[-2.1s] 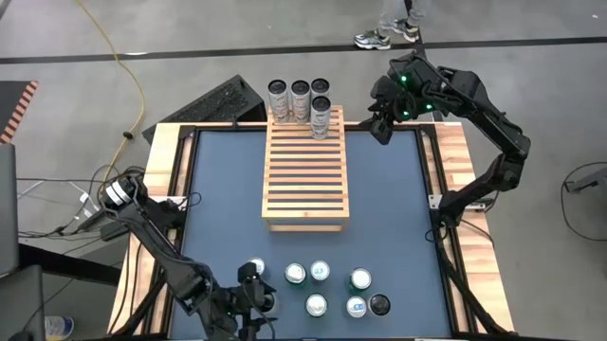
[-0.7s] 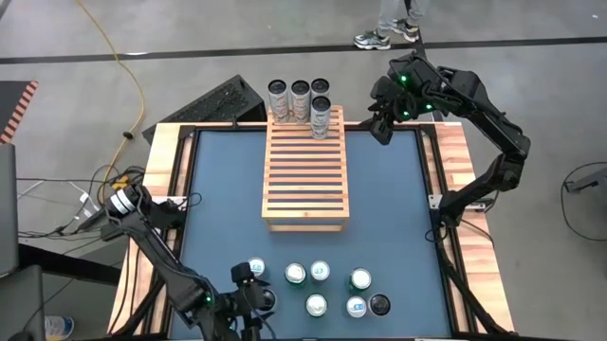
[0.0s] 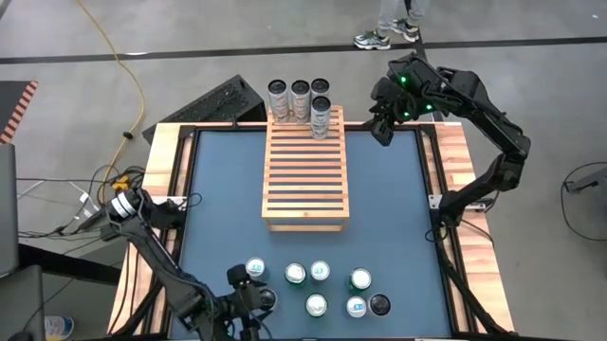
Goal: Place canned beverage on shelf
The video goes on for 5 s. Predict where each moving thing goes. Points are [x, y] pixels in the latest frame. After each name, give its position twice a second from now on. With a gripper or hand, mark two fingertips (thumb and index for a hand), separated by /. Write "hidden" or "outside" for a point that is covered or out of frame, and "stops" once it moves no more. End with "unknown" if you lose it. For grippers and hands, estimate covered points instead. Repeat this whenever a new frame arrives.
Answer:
silver can with black lid: [269, 301] [269, 301] [268, 298] [261, 275] [265, 224] [271, 185] [278, 146] [287, 133] [289, 132] [291, 129] [292, 122]
robot's left gripper: [268, 287]/[273, 312] [271, 291]/[276, 314] [271, 296]/[275, 316] [268, 263]/[269, 286] [268, 209]/[265, 230] [275, 162]/[272, 181] [280, 125]/[273, 142] [294, 113]/[286, 128] [297, 119]/[289, 133] [300, 112]/[293, 129] [299, 105]/[296, 123]
robot's right gripper: [362, 125]/[369, 113] [362, 125]/[369, 113] [362, 125]/[368, 113] [363, 126]/[368, 113] [365, 122]/[370, 108] [369, 108]/[375, 95] [370, 106]/[377, 93] stops

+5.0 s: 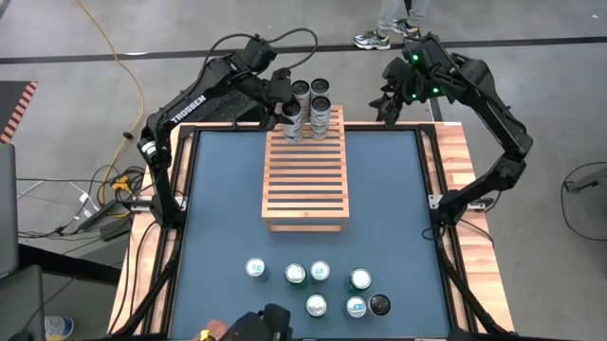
human hand: [238, 338]/[226, 324] [249, 339]/[235, 333] [252, 332]/[227, 337] outside outside outside outside outside outside outside outside
robot's left gripper: [299, 105]/[296, 123] [303, 109]/[299, 128] [301, 101]/[298, 121] [278, 97]/[280, 113] [279, 121]/[279, 122] [284, 124]/[284, 124] [285, 116]/[285, 116] [279, 121]/[279, 121] [285, 127]/[285, 127] [287, 125]/[287, 125] [288, 123]/[288, 123]

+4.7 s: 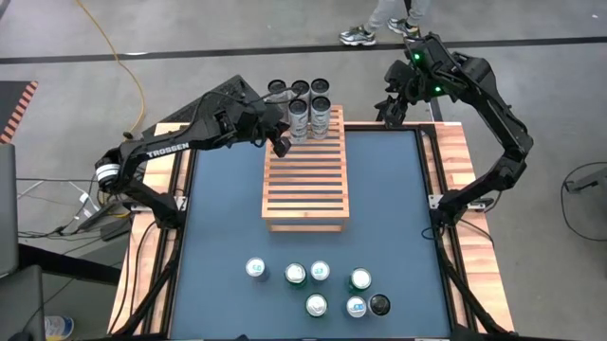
robot's left gripper: [290, 126]/[290, 126] [290, 120]/[290, 120] [287, 117]/[287, 117] [299, 133]/[299, 133] [298, 128]/[298, 128] [297, 128]/[297, 128] [302, 141]/[302, 141] stops

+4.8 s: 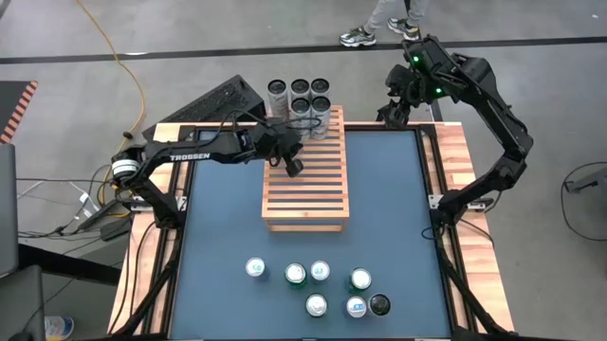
robot's left gripper: [304, 146]/[304, 146] [302, 140]/[302, 140] [301, 138]/[301, 138] [301, 140]/[301, 140] [278, 135]/[278, 135] [265, 152]/[267, 162] [260, 166]/[261, 178] [260, 177]/[259, 190] [260, 184]/[258, 197] stops
robot's right gripper: [381, 109]/[387, 96] [381, 109]/[387, 96] [381, 109]/[387, 96] [381, 109]/[387, 96] [371, 139]/[371, 127] [386, 198]/[388, 184] [382, 254]/[387, 239] [375, 299]/[384, 273] [378, 310]/[388, 282] [378, 316]/[388, 288] [374, 307]/[385, 281]

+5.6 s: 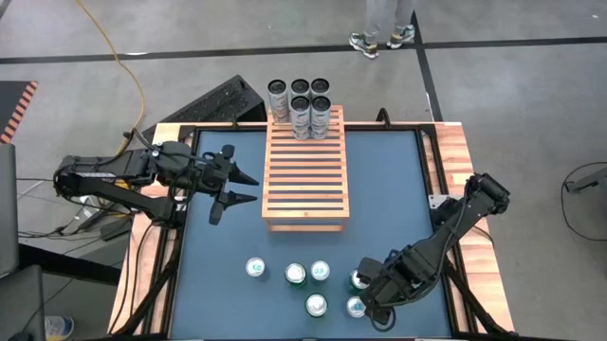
silver can with black lid: hidden hidden hidden hidden hidden hidden [325, 201] [328, 188] [331, 172] [340, 213] hidden
robot's right gripper: [374, 308]/[386, 282] [375, 308]/[387, 282] [377, 312]/[387, 288] [378, 308]/[384, 293] [389, 299]/[395, 282] [356, 264]/[363, 248] [333, 215]/[343, 203] [332, 167]/[344, 159] [331, 154]/[343, 146] [344, 212]/[355, 202] [355, 239]/[371, 233]

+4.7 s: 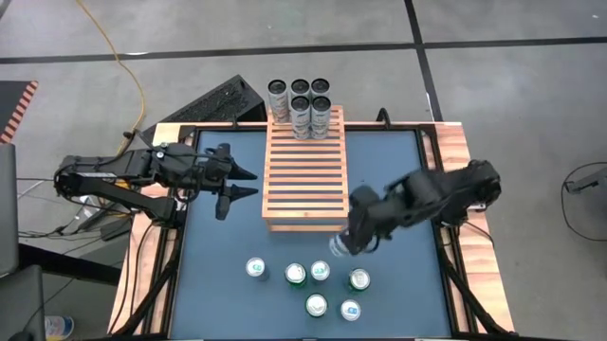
silver can with black lid: [348, 240] hidden hidden [357, 229] [356, 229] [341, 215] [327, 202] [320, 196] stops
robot's left gripper: [258, 179]/[259, 190] [267, 183]/[268, 194] [271, 183]/[272, 194] [271, 180]/[273, 191] [280, 188]/[280, 201] [304, 197]/[303, 218] [315, 186]/[316, 209] [317, 187]/[318, 209] [319, 190]/[321, 210] stops
robot's right gripper: [350, 238]/[363, 229] [356, 232]/[372, 228] [362, 233]/[378, 230] [362, 227]/[378, 224] [352, 218]/[368, 215] [334, 201]/[349, 196] [324, 196]/[338, 190] [319, 195]/[332, 189] [317, 195]/[330, 189] [318, 195]/[329, 183] [327, 199]/[335, 185]

